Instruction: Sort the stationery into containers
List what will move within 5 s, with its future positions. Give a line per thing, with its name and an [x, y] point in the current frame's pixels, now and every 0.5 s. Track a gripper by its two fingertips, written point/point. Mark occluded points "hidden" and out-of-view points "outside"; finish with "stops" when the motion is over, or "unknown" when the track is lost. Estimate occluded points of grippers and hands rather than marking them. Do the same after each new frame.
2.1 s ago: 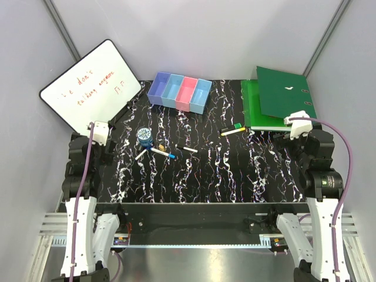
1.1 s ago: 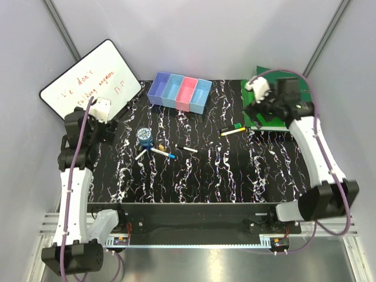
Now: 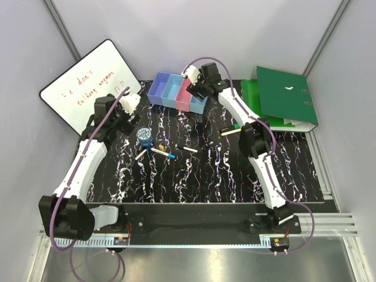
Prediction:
four-compartment pastel organizer: [179, 92] [179, 93] [177, 100] [176, 102] [174, 103] [172, 104] [175, 103] stops
robot's left gripper: [111, 110]/[130, 122] [109, 112]/[128, 124] [109, 113]/[128, 124] [109, 114]/[128, 125] [110, 116]/[129, 127] [110, 116]/[129, 127] [111, 119]/[129, 130] [111, 120]/[129, 131] [111, 121]/[129, 132] stops
robot's right gripper: [196, 96]/[203, 84] [197, 101]/[204, 91] [189, 115]/[194, 103] [181, 120]/[185, 107] [181, 108]/[185, 94] [179, 80]/[183, 71] [194, 88]/[200, 78] [201, 87]/[208, 78] [206, 89]/[215, 77] [204, 96]/[212, 84] [203, 103]/[210, 93]

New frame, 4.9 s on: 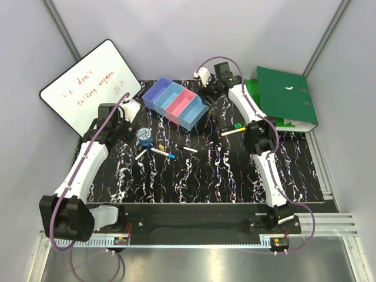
four-compartment pastel organizer: [176, 103] [176, 103] [177, 106] [181, 105] [186, 104] [193, 104] [186, 105] stops
robot's left gripper: [111, 123]/[130, 134] [111, 125]/[130, 136] [112, 126]/[130, 137] [112, 126]/[130, 137] [113, 126]/[131, 137] [114, 126]/[132, 137] [114, 125]/[132, 137] [115, 125]/[133, 137] [116, 125]/[134, 137] [128, 102]/[144, 113] [157, 98]/[157, 98]
robot's right gripper: [203, 103]/[211, 93] [203, 103]/[208, 95] [204, 106]/[206, 103] [206, 112]/[208, 111] [210, 112]/[212, 111] [215, 118]/[218, 117] [200, 117]/[208, 115] [201, 99]/[208, 97] [206, 97]/[207, 96] [224, 108]/[225, 108] [222, 106]/[222, 106]

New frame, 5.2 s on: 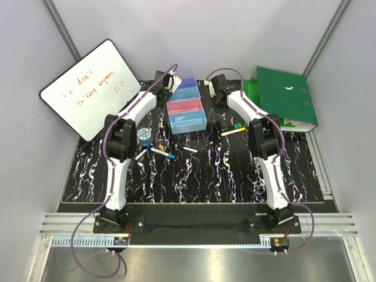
robot's left gripper: [159, 103]/[159, 103] [158, 97]/[158, 97] [163, 99]/[163, 99] [166, 96]/[166, 96] [167, 96]/[167, 96] [165, 92]/[166, 93] [131, 77]/[149, 84] [124, 82]/[144, 90] [122, 84]/[142, 93] [119, 89]/[138, 99] [117, 91]/[136, 102]
robot's right gripper: [220, 114]/[220, 114] [208, 122]/[208, 122] [208, 124]/[208, 124] [203, 126]/[203, 126] [197, 124]/[197, 124] [201, 123]/[204, 121] [201, 116]/[208, 103] [192, 102]/[195, 89] [192, 107]/[194, 97] [193, 107]/[193, 105] [196, 107]/[196, 107]

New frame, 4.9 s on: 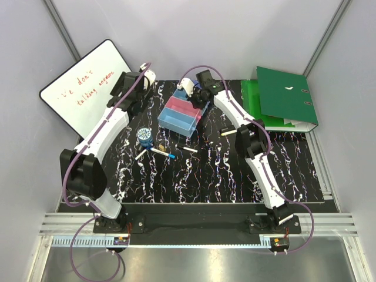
four-compartment pastel organizer: [183, 109] [191, 106] [197, 105] [199, 106] [199, 108] [198, 111] stops
robot's left gripper: [117, 91]/[136, 101] [116, 93]/[135, 103] [116, 95]/[134, 106] [116, 95]/[134, 106] [115, 95]/[134, 106] [115, 96]/[134, 107] [115, 96]/[133, 107] [120, 111]/[138, 123] [135, 128]/[150, 141] [140, 129]/[154, 140] [140, 126]/[154, 138]
robot's right gripper: [195, 107]/[195, 107] [199, 107]/[199, 107] [199, 109]/[199, 109] [200, 111]/[200, 111] [199, 113]/[199, 113] [198, 117]/[198, 117] [189, 119]/[200, 120] [189, 99]/[205, 95] [215, 71]/[235, 59] [220, 77]/[240, 64] [220, 77]/[240, 64]

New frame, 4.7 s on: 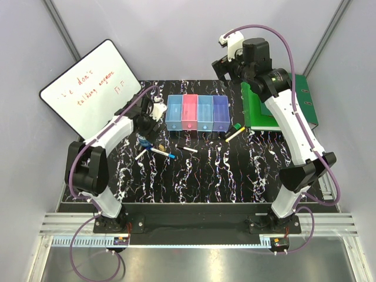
round blue jar with patterned lid: [145, 137] [145, 137] [143, 136] [142, 136] [142, 136] [142, 136] [144, 125] [157, 106] [171, 103] [175, 104] [177, 103]
robot's left gripper: [141, 127]/[155, 139] [138, 125]/[152, 138] [138, 127]/[149, 137] [138, 127]/[149, 136] [138, 129]/[149, 139] [138, 131]/[147, 139] [138, 123]/[147, 131] [150, 97]/[160, 107] [171, 96]/[178, 106] [173, 98]/[180, 107] [174, 95]/[182, 106]
robot's right gripper: [220, 77]/[240, 64] [220, 77]/[240, 65] [220, 77]/[240, 65] [220, 77]/[240, 65] [220, 77]/[240, 65] [219, 77]/[239, 65] [220, 79]/[239, 67] [229, 81]/[251, 70] [236, 84]/[257, 74] [237, 88]/[259, 78] [237, 88]/[258, 78]

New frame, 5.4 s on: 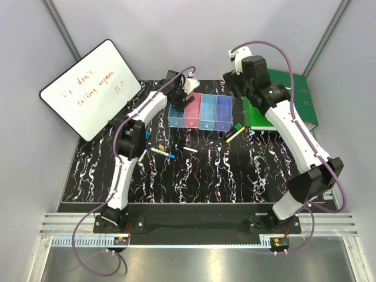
robot's left gripper: [172, 94]/[182, 107] [165, 84]/[177, 98] [149, 133]/[160, 145] [152, 140]/[163, 150] [155, 142]/[165, 151] [157, 143]/[166, 151] [161, 146]/[165, 149] [163, 141]/[165, 143] [170, 99]/[173, 102] [175, 110]/[177, 112] [172, 108]/[179, 115]

